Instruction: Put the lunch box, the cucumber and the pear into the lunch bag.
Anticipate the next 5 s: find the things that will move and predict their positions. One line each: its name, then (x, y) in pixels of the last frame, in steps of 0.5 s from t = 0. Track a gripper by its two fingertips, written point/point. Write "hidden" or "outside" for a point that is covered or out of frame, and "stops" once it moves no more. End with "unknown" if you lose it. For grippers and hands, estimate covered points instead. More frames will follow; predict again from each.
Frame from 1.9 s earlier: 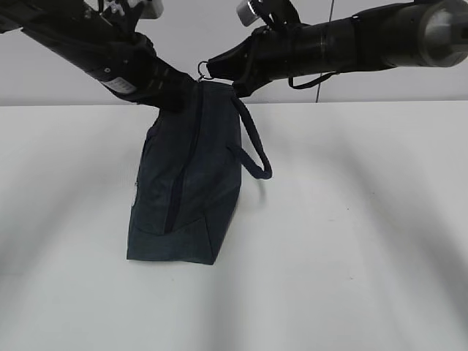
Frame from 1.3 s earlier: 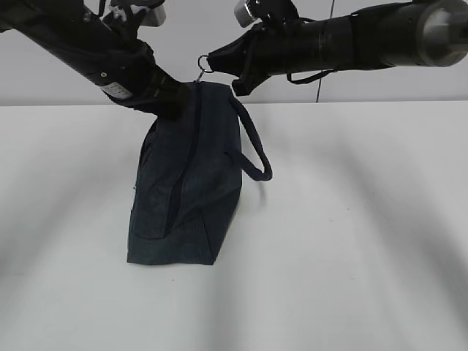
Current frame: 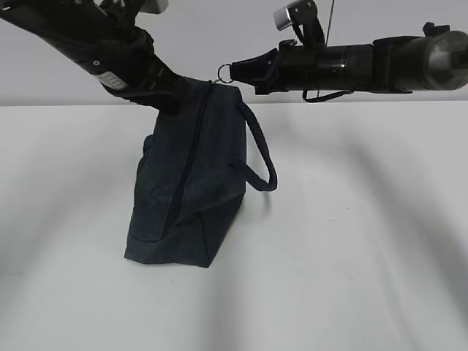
dark blue lunch bag: (190, 175) (189, 175) (189, 177) (188, 178) (187, 178) (187, 178) (184, 181) (179, 179) (170, 176) (168, 177) (164, 181)
robot's left gripper: (177, 111)/(178, 111) (176, 111)/(177, 111) (170, 103)/(170, 103) (169, 95)/(169, 95) (178, 96)/(186, 97) (179, 114)/(193, 117) (184, 127)/(184, 127) (180, 118)/(180, 118) (173, 102)/(173, 102) stops
robot's right gripper: (237, 71)/(237, 71) (238, 73)/(238, 73) (238, 87)/(238, 87) (242, 95)/(242, 95) (240, 94)/(240, 94) (240, 94)/(240, 94) (240, 95)/(240, 95) (241, 97)/(241, 97) (242, 103)/(242, 103) (240, 118)/(240, 118) (240, 129)/(240, 129)

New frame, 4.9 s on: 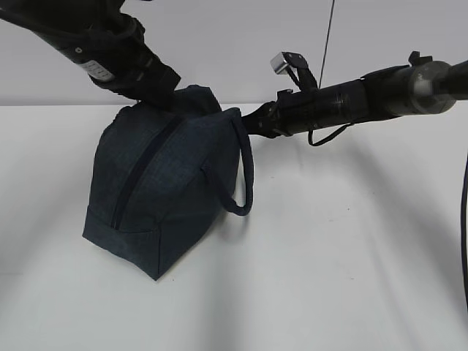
dark blue lunch bag: (165, 181) (164, 184) (163, 186) (160, 185) (156, 184) (155, 184) (153, 184) (154, 175) (155, 166) (156, 161) (156, 156)
robot's left gripper: (172, 104)/(172, 104) (171, 92)/(171, 92) (170, 68)/(170, 68) (181, 45)/(182, 45) (198, 77)/(203, 78) (197, 102)/(210, 105) (198, 111)/(199, 112) (202, 97)/(203, 97) (210, 87)/(211, 88) (210, 83)/(211, 83) (210, 81)/(211, 81)
robot's right gripper: (239, 128)/(239, 128) (241, 140)/(241, 140) (246, 150)/(246, 150) (235, 134)/(235, 134) (233, 132)/(233, 132) (233, 132)/(233, 132) (232, 132)/(232, 132) (232, 128)/(232, 128) (234, 130)/(234, 130) (241, 135)/(241, 135) (244, 136)/(244, 136)

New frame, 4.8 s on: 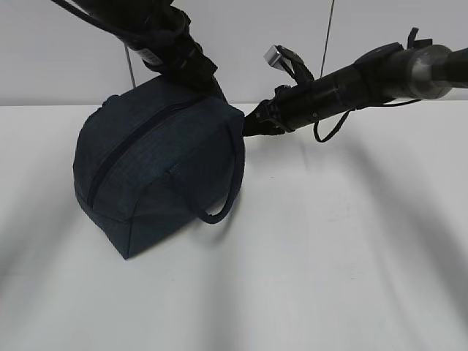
dark blue lunch bag: (156, 160) (155, 151) (155, 142) (155, 147) (154, 157) (153, 165) stops
robot's left gripper: (210, 81)/(211, 81) (211, 80)/(212, 81) (209, 62)/(209, 62) (209, 87)/(210, 88) (203, 94)/(204, 94) (198, 75)/(212, 82) (199, 52)/(218, 61) (159, 57)/(179, 69) (88, 66)/(110, 71) (45, 84)/(69, 86) (21, 44)/(47, 46)
robot's right gripper: (243, 136)/(243, 136) (243, 134)/(243, 134) (243, 138)/(255, 137) (252, 112)/(265, 112) (256, 101)/(269, 100) (257, 108)/(269, 106) (257, 108)/(269, 106) (257, 109)/(268, 108) (283, 101)/(298, 99) (354, 77)/(375, 73) (418, 1)/outside

